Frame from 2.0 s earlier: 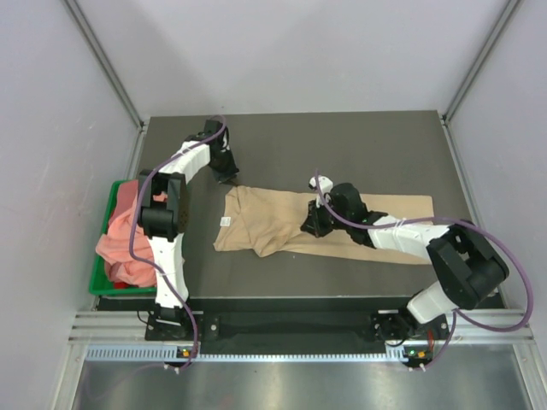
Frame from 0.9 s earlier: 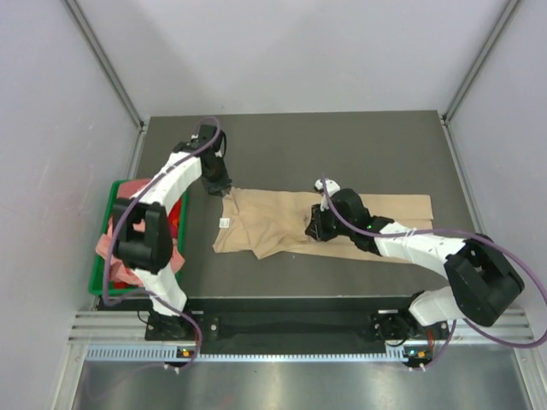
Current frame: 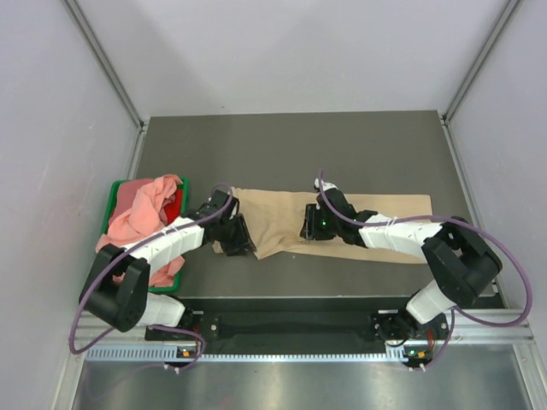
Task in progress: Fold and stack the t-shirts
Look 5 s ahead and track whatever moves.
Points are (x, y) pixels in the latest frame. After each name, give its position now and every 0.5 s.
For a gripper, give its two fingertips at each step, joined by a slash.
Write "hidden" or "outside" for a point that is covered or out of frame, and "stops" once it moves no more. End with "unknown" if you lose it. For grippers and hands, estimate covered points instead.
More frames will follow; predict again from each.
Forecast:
robot's left gripper: (248, 253)/(256, 249) (251, 255)/(259, 251) (255, 252)/(255, 252) (252, 255)/(252, 255) (253, 258)/(253, 258) (256, 238)/(256, 238) (247, 228)/(247, 228) (236, 216)/(239, 214) (257, 222)/(260, 221) (249, 230)/(251, 229) (239, 184)/(241, 183)
robot's right gripper: (301, 234)/(309, 233) (302, 238)/(309, 238) (303, 237)/(303, 237) (306, 234)/(306, 234) (308, 238)/(308, 238) (301, 228)/(301, 228) (292, 211)/(293, 211) (294, 199)/(297, 200) (292, 208)/(293, 208) (297, 217)/(298, 217) (316, 206)/(318, 206)

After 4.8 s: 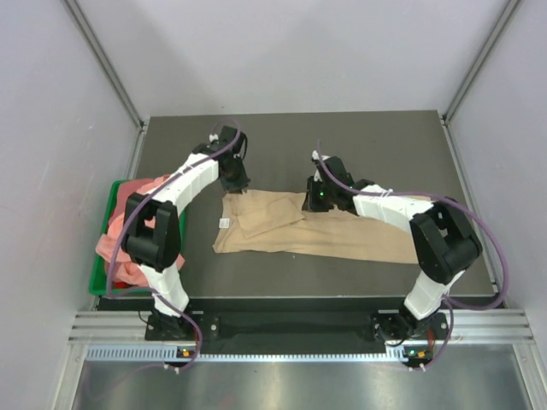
robot's left gripper: (242, 193)/(245, 192) (229, 191)/(230, 191) (229, 190)/(229, 190) (225, 185)/(230, 183) (239, 226)/(246, 224) (244, 233)/(251, 230) (246, 230)/(246, 230) (238, 225)/(238, 225) stops
robot's right gripper: (304, 208)/(306, 208) (359, 205)/(361, 205) (381, 206)/(383, 207) (392, 208)/(395, 209) (405, 217)/(409, 219) (410, 218)/(414, 221) (411, 217)/(416, 221) (414, 217)/(420, 221) (424, 217)/(430, 223) stops

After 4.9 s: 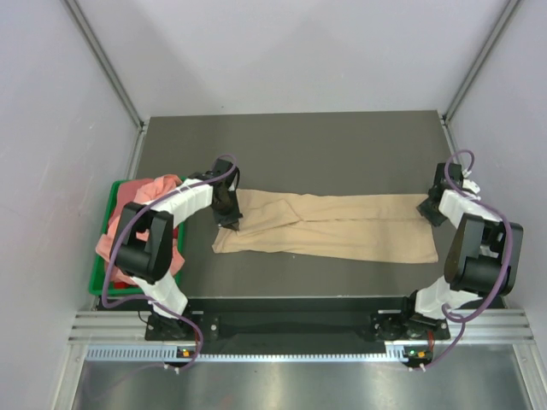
robot's left gripper: (237, 229)/(237, 229) (239, 229)/(239, 229) (239, 230)/(239, 230) (239, 231)/(239, 231) (239, 231)/(239, 231) (237, 228)/(237, 228) (232, 227)/(232, 227) (231, 229)/(235, 228) (250, 192)/(253, 191) (248, 196)/(249, 195) (247, 188)/(249, 187)
robot's right gripper: (425, 216)/(431, 222) (425, 209)/(431, 215) (423, 213)/(428, 218) (426, 212)/(426, 212) (426, 209)/(426, 209) (428, 209)/(428, 209) (425, 217)/(425, 217) (424, 216)/(427, 219) (414, 197)/(417, 201) (420, 203)/(423, 207) (423, 203)/(426, 208)

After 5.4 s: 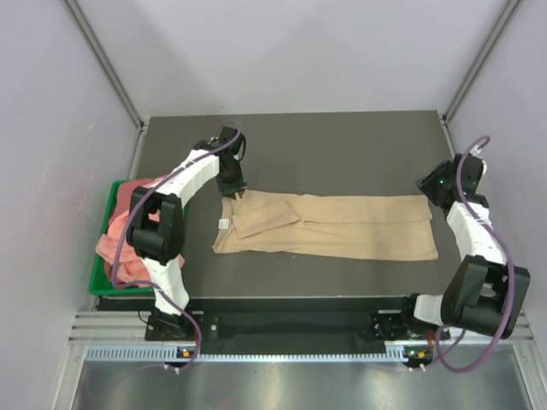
beige t-shirt: (326, 225) (326, 225) (326, 225) (321, 220) (320, 204) (319, 198) stops
robot's left gripper: (236, 198)/(240, 197) (228, 199)/(235, 197) (229, 195)/(230, 195) (231, 185)/(231, 185) (250, 144)/(250, 144) (263, 120)/(266, 117) (256, 105)/(262, 101) (349, 217)/(355, 216) (378, 255)/(381, 256) (380, 263)/(382, 263) (377, 268)/(379, 268)
robot's right gripper: (418, 183)/(424, 190) (389, 184)/(397, 189) (389, 184)/(397, 189) (389, 184)/(397, 189) (391, 172)/(399, 178) (379, 174)/(387, 179) (384, 175)/(393, 180) (400, 166)/(409, 172) (413, 168)/(423, 175) stops

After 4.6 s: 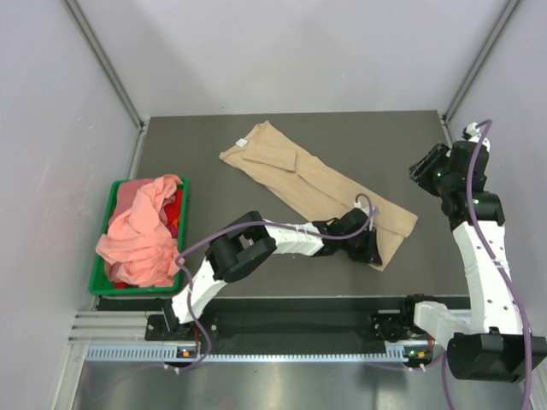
beige t-shirt: (319, 195) (319, 196) (319, 196) (319, 196) (319, 196) (318, 198) (310, 207) (302, 215) stops
robot's left gripper: (379, 264)/(381, 264) (377, 268)/(379, 268) (368, 270)/(376, 270) (375, 270)/(383, 270) (376, 269)/(378, 269) (371, 274)/(371, 274) (340, 295)/(340, 295) (299, 305)/(299, 305) (283, 303)/(289, 303) (270, 214)/(278, 212) (240, 177)/(247, 174)
robot's right gripper: (413, 168)/(423, 175) (411, 172)/(421, 178) (412, 171)/(422, 178) (413, 171)/(422, 178) (414, 171)/(424, 177) (414, 171)/(424, 177) (408, 177)/(418, 183) (395, 186)/(405, 191) (380, 192)/(390, 196) (376, 189)/(386, 194) (372, 189)/(382, 193)

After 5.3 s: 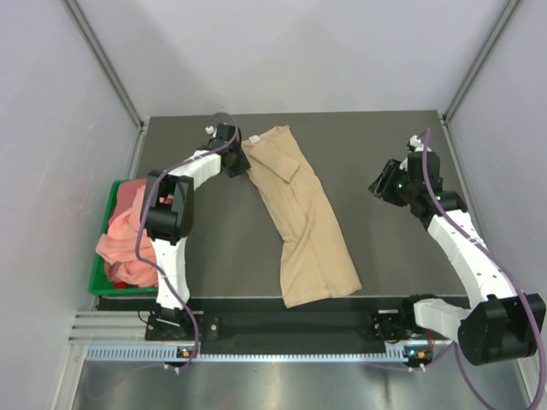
beige t-shirt: (300, 217) (296, 210) (291, 202) (291, 200) (291, 200) (291, 200) (290, 200) (289, 202) stops
robot's left gripper: (242, 172)/(249, 168) (246, 159)/(246, 159) (256, 137)/(256, 137) (246, 151)/(254, 147) (267, 245)/(278, 244) (263, 277)/(275, 276) (258, 280)/(271, 280) (258, 285)/(258, 285) (250, 286)/(257, 286) (252, 292)/(252, 292) (261, 280)/(261, 280)
robot's right gripper: (370, 188)/(380, 192) (362, 189)/(372, 193) (351, 190)/(361, 193) (340, 211)/(350, 214) (332, 260)/(341, 261) (334, 265)/(341, 266) (336, 270)/(336, 270) (329, 279)/(329, 279) (326, 281)/(326, 281) (327, 280)/(327, 280) (328, 273)/(328, 273)

